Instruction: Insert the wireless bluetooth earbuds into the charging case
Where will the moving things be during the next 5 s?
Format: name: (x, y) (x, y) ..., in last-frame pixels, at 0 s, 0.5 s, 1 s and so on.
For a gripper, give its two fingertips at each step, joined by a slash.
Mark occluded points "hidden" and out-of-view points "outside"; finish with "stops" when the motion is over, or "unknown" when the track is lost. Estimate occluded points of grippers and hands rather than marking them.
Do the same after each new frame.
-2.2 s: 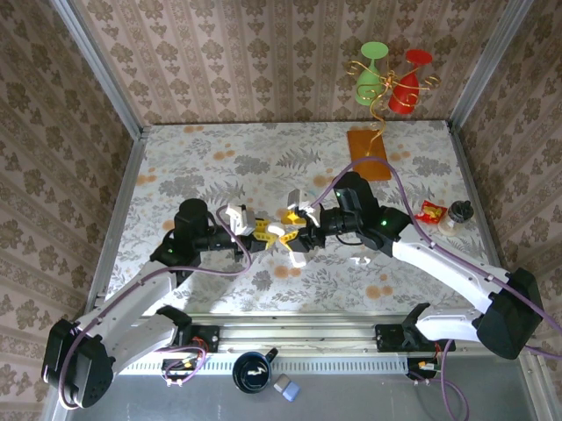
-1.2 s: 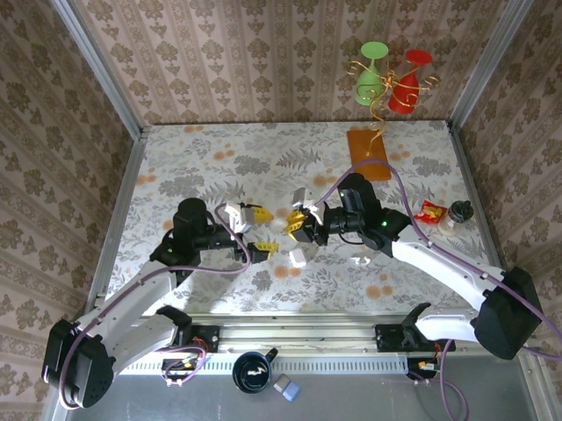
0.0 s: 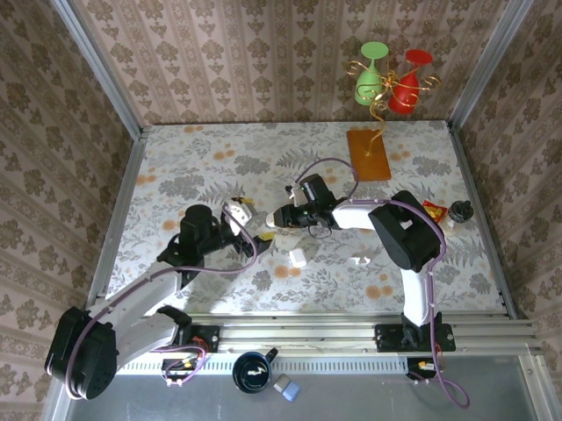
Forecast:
rectangular white charging case: (298, 258) (298, 258) hidden hidden hidden (291, 239) (287, 237) (286, 235) (286, 233) (288, 233) (291, 234)
robot's left gripper: (254, 206)/(273, 232) (253, 211)/(272, 234) (243, 212)/(264, 227) (244, 212)/(265, 226) (243, 213)/(265, 226) (242, 205)/(263, 212) (267, 223)/(278, 229) (283, 233)/(289, 235) (286, 233)/(288, 234) (283, 233)/(285, 235) (290, 231)/(291, 236)
robot's right gripper: (274, 220)/(282, 219) (293, 215)/(311, 212) (295, 251)/(315, 245) (292, 261)/(311, 254) (296, 260)/(306, 255) (295, 247)/(302, 237) (294, 244)/(297, 232) (289, 241)/(292, 229) (288, 237)/(292, 224) (290, 243)/(296, 220) (296, 241)/(304, 218)

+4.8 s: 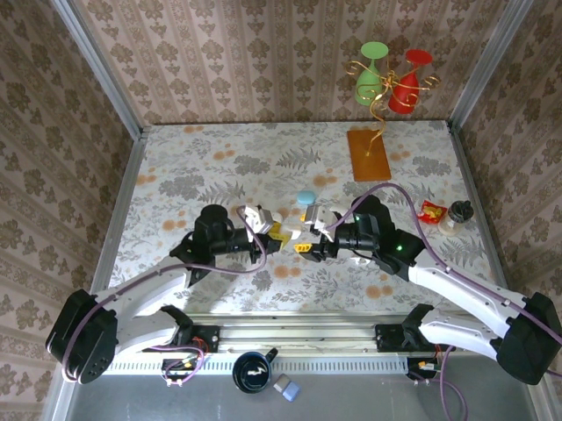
robot's right gripper: (295, 244)/(301, 220) (298, 233)/(307, 211) (301, 230)/(311, 210) (296, 236)/(305, 215) (304, 216)/(319, 200) (340, 213)/(366, 209) (361, 241)/(373, 247) (355, 251)/(364, 256) (355, 253)/(363, 257) (353, 252)/(360, 256) (349, 253)/(357, 256)

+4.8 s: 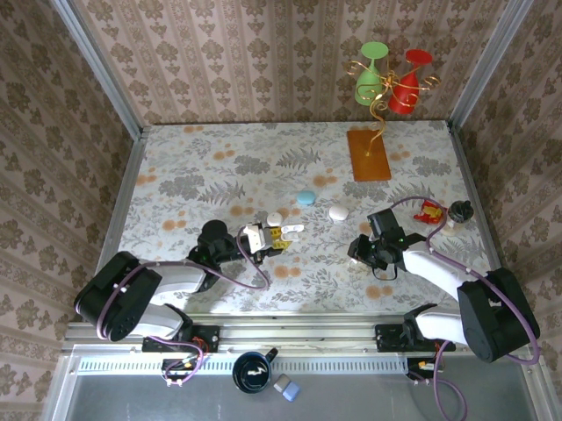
white wireless earbud: (354, 261) (350, 262) (350, 262) (350, 261) (348, 264) (348, 266) (347, 268) (346, 270) stops
robot's right gripper: (351, 252)/(359, 256) (346, 258)/(354, 261) (350, 260)/(360, 263) (345, 250)/(358, 253) (343, 255)/(354, 257) (344, 259)/(352, 260) (339, 262)/(351, 266) (340, 261)/(351, 263) (339, 266)/(349, 267) (338, 263)/(350, 264) (340, 268)/(349, 268)

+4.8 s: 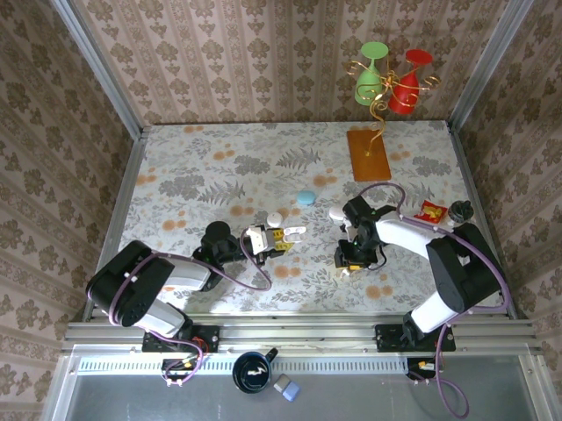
rectangular white charging case: (294, 233) (295, 234) (295, 234) (295, 233) (294, 232) (294, 232) (293, 229) (293, 225) stops
white wireless earbud: (345, 273) (344, 274) (343, 275) (341, 258) (330, 235) (313, 214) (297, 221) (292, 221) stops
robot's left gripper: (291, 237)/(292, 242) (291, 237)/(292, 242) (292, 238)/(293, 243) (291, 238)/(292, 243) (290, 234)/(291, 238) (291, 234)/(292, 238) (291, 230)/(293, 234) (291, 227)/(293, 231) stops
robot's right gripper: (339, 267)/(349, 267) (341, 269)/(349, 269) (343, 270)/(349, 270) (344, 258)/(349, 259) (338, 225)/(343, 224) (316, 210)/(321, 207) (297, 216)/(301, 213) (290, 218)/(294, 215) (288, 222)/(293, 217) (313, 212)/(328, 205) (364, 237)/(379, 241)

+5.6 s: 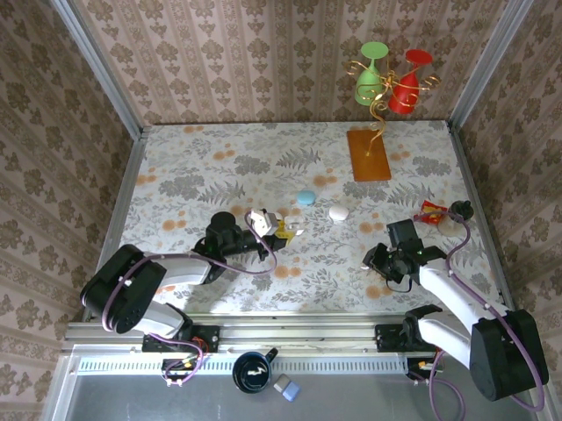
white wireless earbud: (366, 266) (366, 266) (366, 266) (365, 266) (345, 252) (325, 238) (308, 227) (304, 228) (302, 229) (300, 229) (296, 228)
robot's right gripper: (367, 261)/(375, 267) (366, 260)/(373, 265) (367, 261)/(372, 265) (367, 261)/(371, 264) (363, 243)/(367, 244) (340, 218)/(344, 216) (308, 227)/(312, 222) (305, 225)/(308, 221) (306, 230)/(309, 226) (302, 235)/(308, 225) (309, 215)/(322, 206)

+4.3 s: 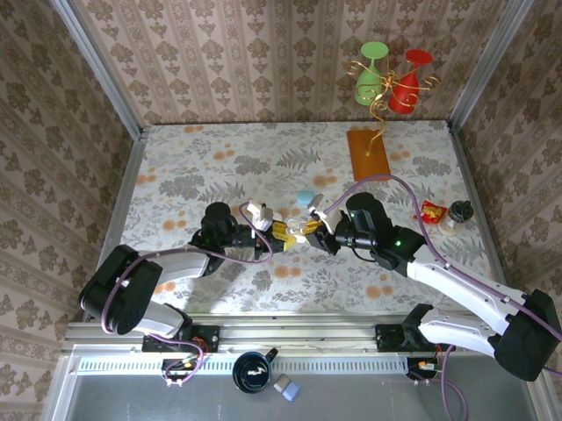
rectangular white charging case: (297, 230) (293, 228) (289, 225) (286, 224) (284, 225) (284, 234) (283, 242) (283, 246) (286, 241) (291, 232) (295, 230)
white wireless earbud: (292, 230) (289, 229) (285, 228) (282, 227) (280, 228) hidden hidden hidden hidden hidden hidden
white wireless earbud: (301, 230) (298, 229) (294, 227) (291, 226) (290, 227) hidden hidden hidden hidden hidden hidden
robot's left gripper: (294, 234)/(295, 238) (293, 231)/(293, 235) (286, 226)/(287, 231) (284, 225)/(285, 230) (282, 227)/(283, 231) (282, 228)/(283, 233) (279, 242)/(280, 247) (280, 245)/(280, 250) (280, 237)/(283, 255) (268, 224)/(279, 257) (268, 229)/(278, 260)
robot's right gripper: (303, 232)/(307, 226) (307, 226)/(318, 212) (300, 206)/(315, 202) (287, 207)/(305, 207) (287, 212)/(306, 211) (296, 223)/(312, 214) (297, 251)/(300, 230) (288, 256)/(288, 244) (288, 251)/(288, 245) (299, 234)/(303, 231) (295, 236)/(300, 236)

